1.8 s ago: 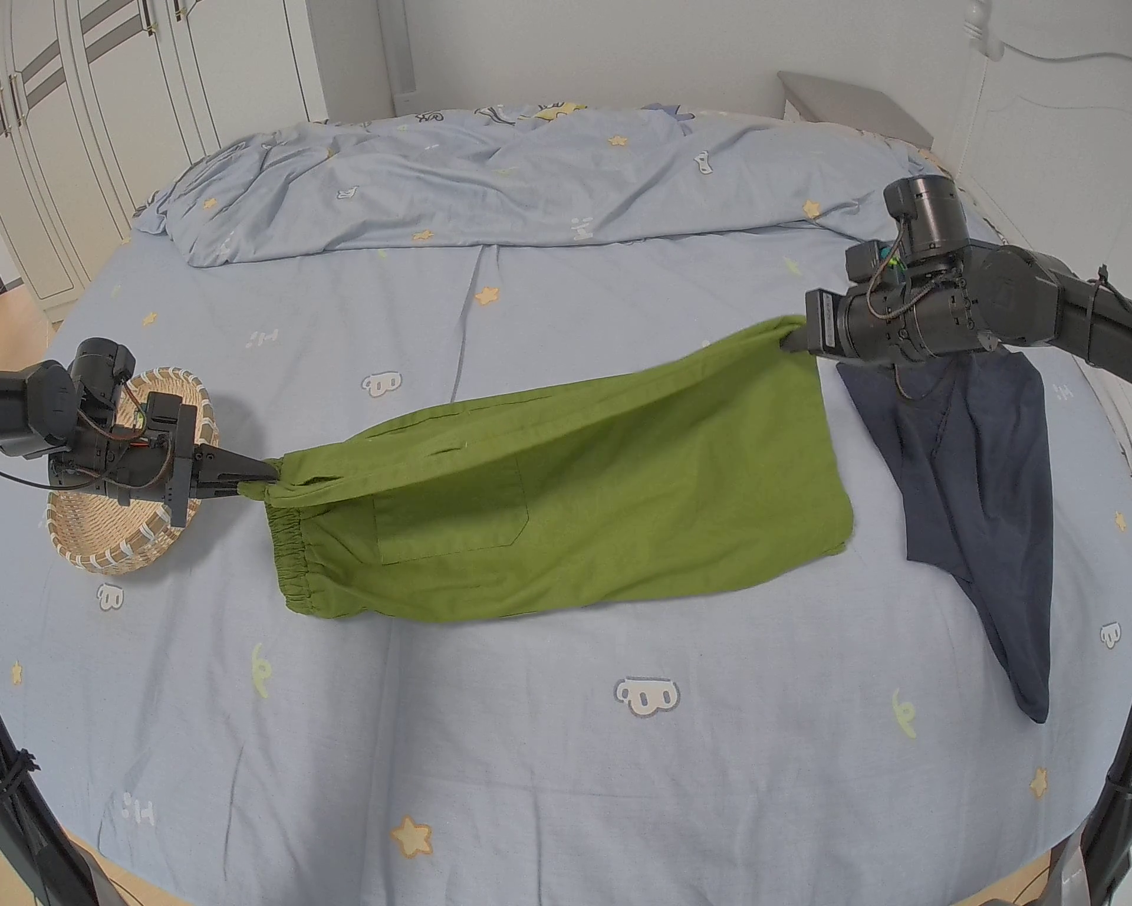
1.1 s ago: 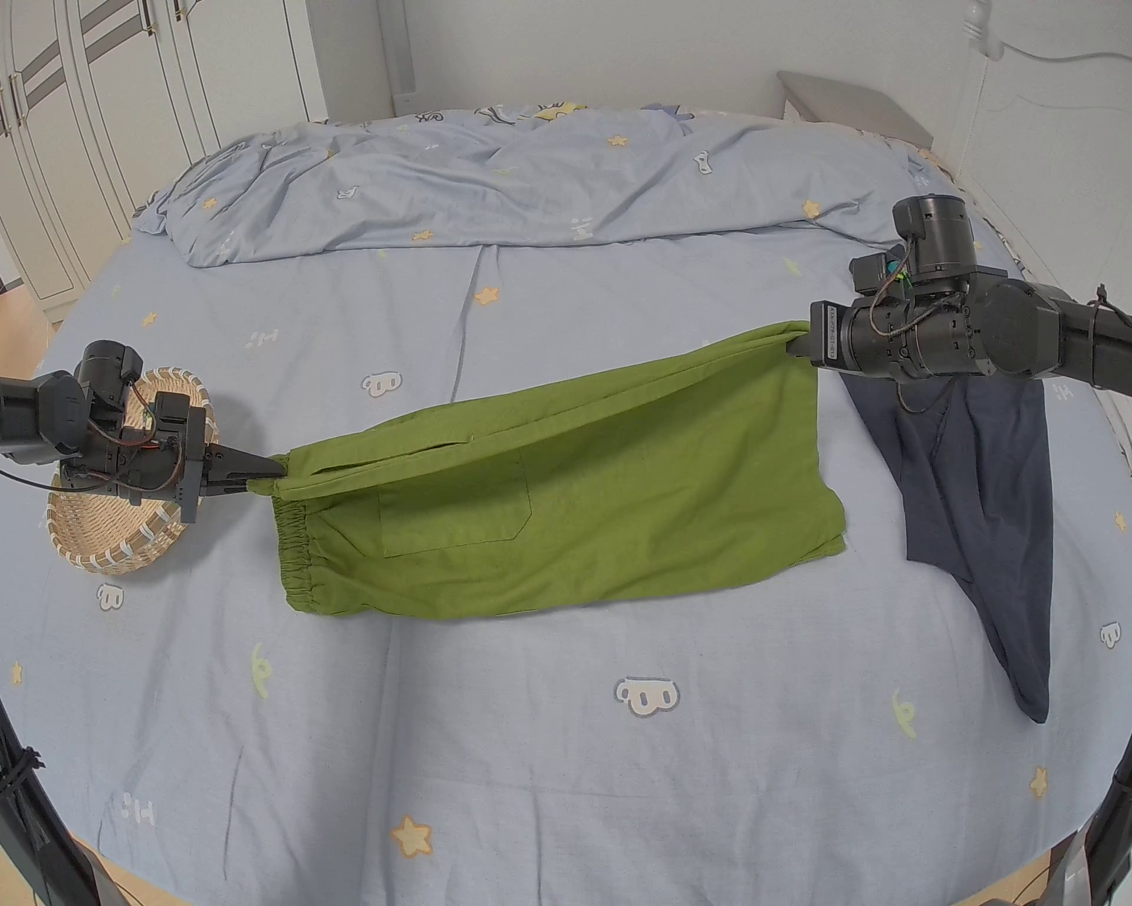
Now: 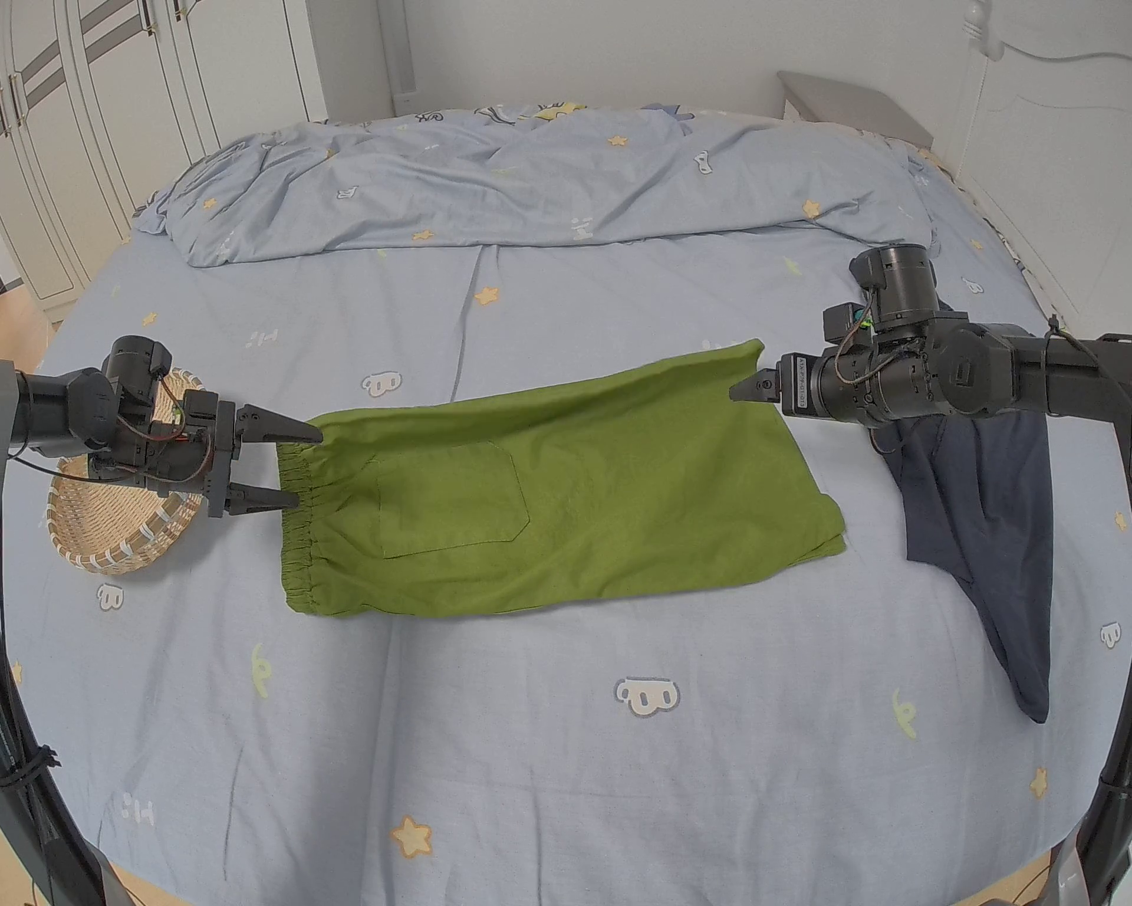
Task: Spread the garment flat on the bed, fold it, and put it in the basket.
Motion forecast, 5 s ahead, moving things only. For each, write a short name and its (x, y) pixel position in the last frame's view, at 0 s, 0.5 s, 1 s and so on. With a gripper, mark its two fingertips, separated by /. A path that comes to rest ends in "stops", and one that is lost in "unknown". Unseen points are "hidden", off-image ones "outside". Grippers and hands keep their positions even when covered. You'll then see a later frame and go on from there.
robot's left gripper: (291, 487)/(312, 428) (302, 439)/(319, 374) (294, 455)/(311, 387) (269, 539)/(289, 497) (288, 547)/(310, 509) (320, 535)/(341, 494) (331, 523)/(334, 516) (320, 506)/(323, 498) stops
robot's right gripper: (729, 401)/(800, 407) (737, 411)/(810, 415) (768, 453)/(842, 456) (799, 468)/(871, 473) (807, 462)/(879, 467) (803, 465)/(876, 470) (813, 445)/(877, 460) (797, 468)/(847, 495) (787, 513)/(834, 540) (769, 523)/(806, 558) (805, 536)/(810, 542)

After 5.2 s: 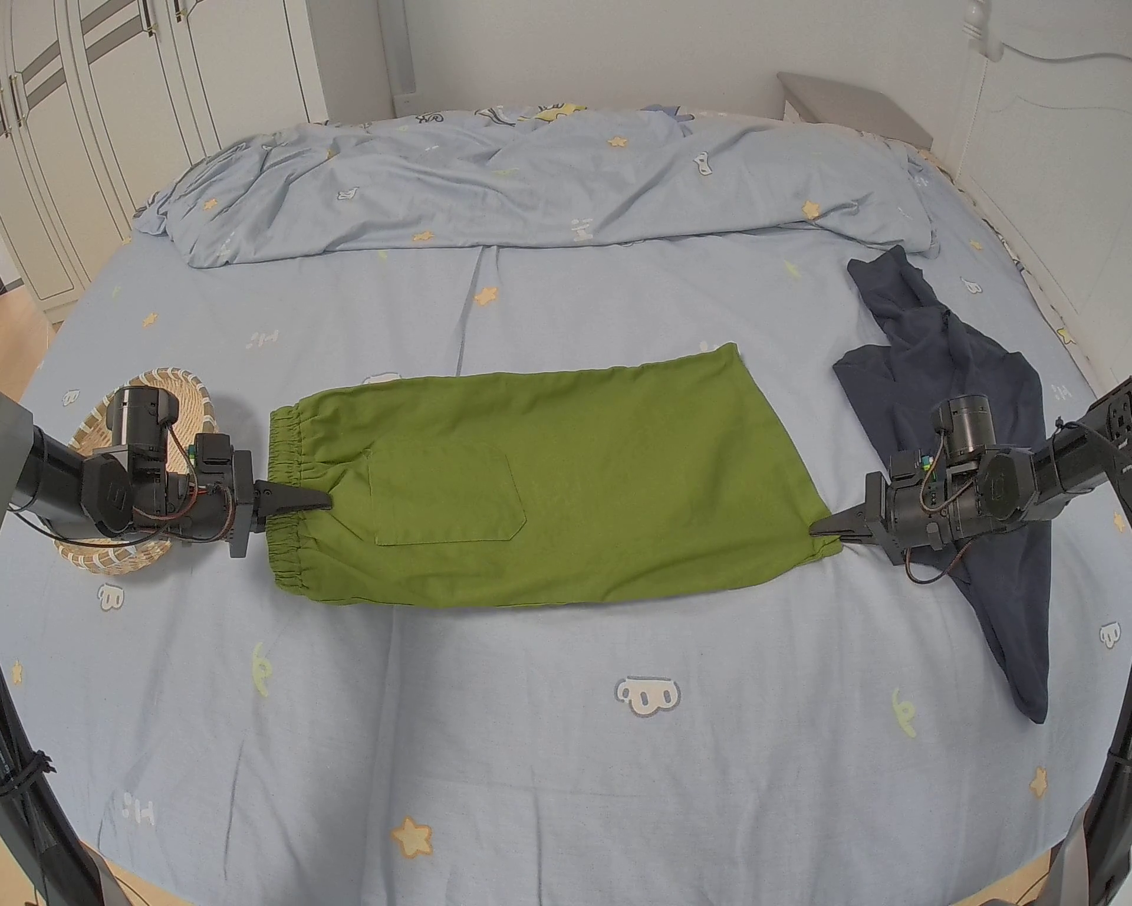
green shorts: (548, 483) (555, 544) (562, 619) (566, 723) (537, 724) (462, 706) (461, 696) (519, 705) (565, 716) (579, 727) (585, 731)
robot's left gripper: (318, 499)/(321, 492) (299, 493)/(300, 484) (279, 576)/(280, 567) (275, 691)/(277, 687) (261, 692)/(265, 688) (176, 635)/(183, 632) (210, 574)/(220, 573) (405, 580)/(425, 583) (550, 684)/(574, 689) (618, 708)/(643, 709) (629, 713)/(671, 714)
robot's right gripper: (812, 535)/(815, 539) (828, 528)/(832, 532) (862, 709)/(866, 711) (879, 821)/(883, 820) (868, 753)/(908, 749) (875, 527)/(924, 534) (862, 542)/(914, 547) (858, 551)/(913, 554) (856, 554)/(912, 557) stops

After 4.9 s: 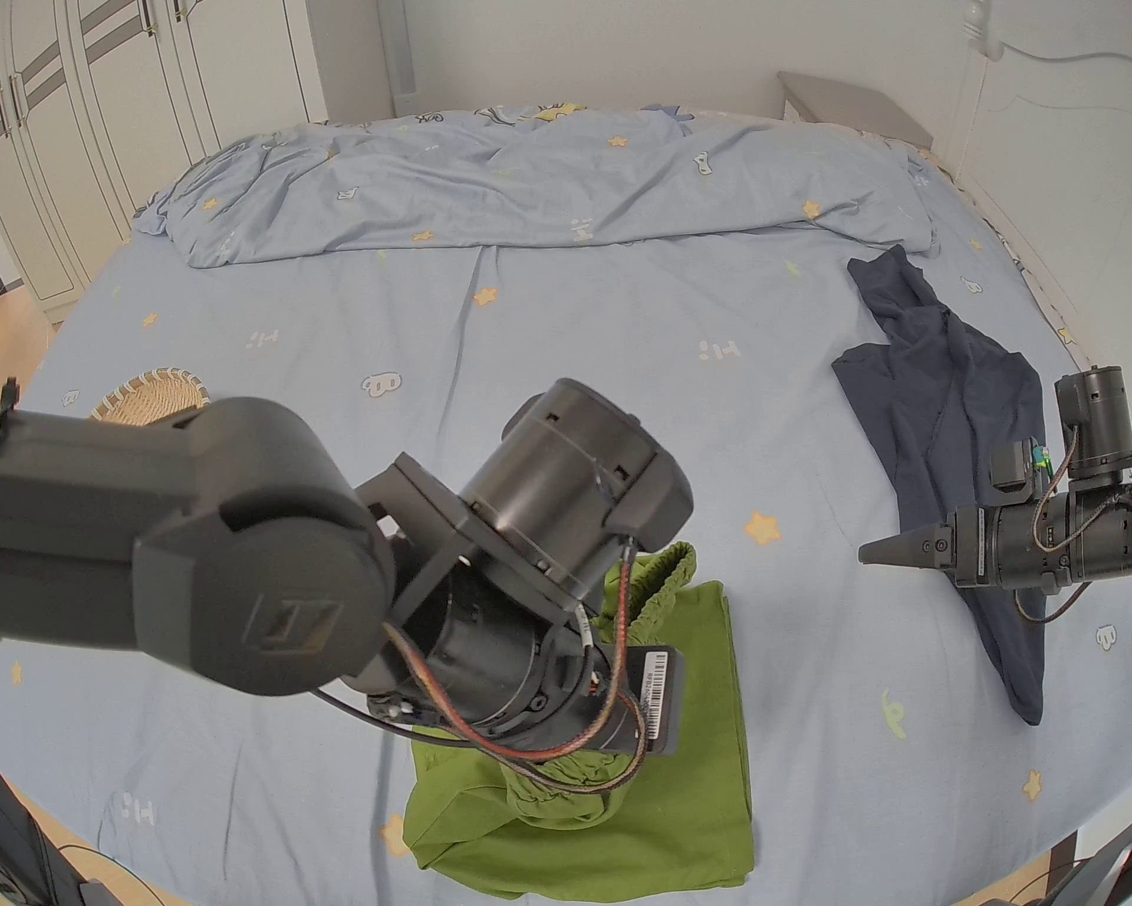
green shorts: (584, 731) (591, 733) (591, 733) (591, 733) (592, 733) (596, 733) (599, 734) (588, 729) (537, 683) (473, 618) (455, 605)
robot's left gripper: (629, 710)/(653, 711) (618, 710)/(759, 699) (471, 699)/(582, 669) (389, 726)/(454, 727) (401, 721)/(464, 723) (478, 704)/(543, 701) (511, 733)/(571, 734) (532, 733)/(540, 733) (501, 668)/(510, 669) (441, 586)/(450, 585) (430, 571)/(439, 570)
robot's right gripper: (856, 560)/(912, 562) (856, 561)/(912, 563) (793, 620)/(853, 602) (630, 709)/(705, 667) (610, 828)/(687, 781) (666, 819)/(738, 784) (670, 817)/(742, 782) (692, 735)/(763, 710) (775, 577)/(837, 573) (771, 554)/(833, 551) (773, 554)/(835, 551)

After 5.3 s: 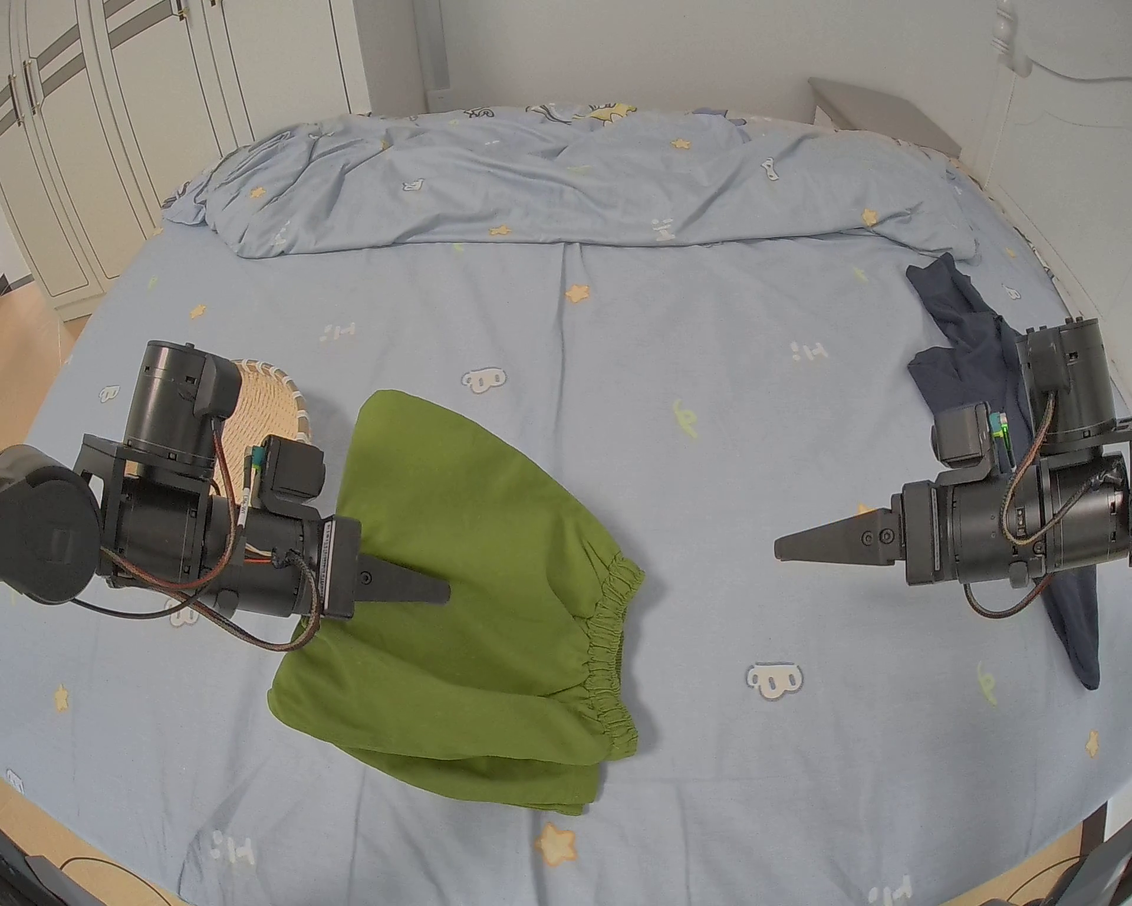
green shorts: (458, 610) (455, 618) (433, 552) (365, 446) (294, 381) (286, 457) (276, 464) stops
robot's left gripper: (433, 576)/(441, 576) (429, 586)/(437, 587) (434, 532)/(442, 537) (332, 362)/(341, 365) (230, 286)/(238, 286) (233, 463)/(240, 461) (246, 516)/(253, 513) (217, 519)/(276, 494) (161, 511)/(230, 495) (82, 481)/(148, 474) outside/(44, 759)
robot's right gripper: (772, 555)/(834, 552) (771, 557)/(833, 554) (777, 549)/(840, 548) (778, 549)/(841, 547) (778, 549)/(841, 547) (773, 562)/(836, 555) (771, 570)/(834, 560) (772, 569)/(835, 560) (777, 567)/(839, 557) (865, 564)/(928, 522) (1066, 665)/(1115, 594)

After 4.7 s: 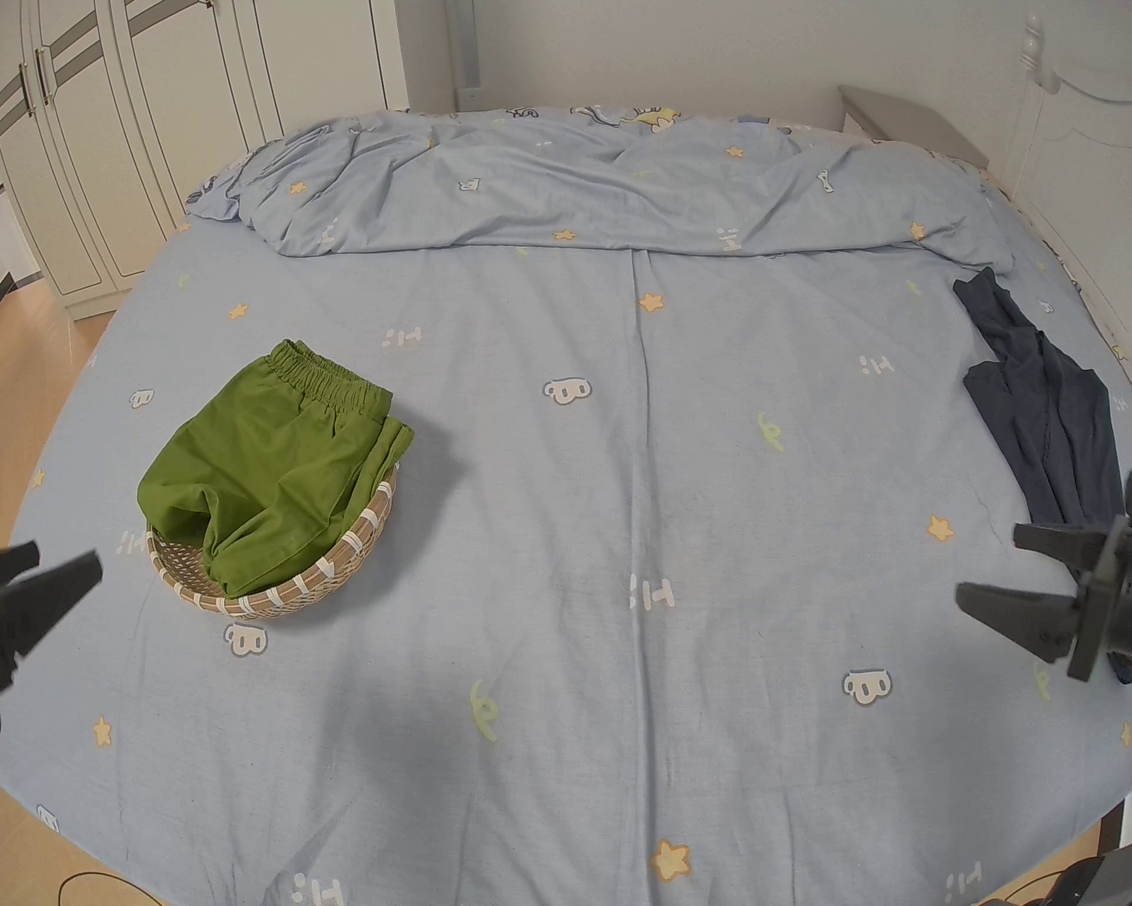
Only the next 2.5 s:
robot's left gripper: (29, 533)/(85, 549) outside/(45, 815) (30, 767)/(99, 809) (40, 751)/(118, 794) (50, 759)/(128, 802) (50, 759)/(128, 801)
robot's right gripper: (953, 599)/(1009, 538) (1100, 709)/outside (1090, 749)/outside (1090, 734)/outside (1081, 744)/outside (1068, 756)/(1125, 718)

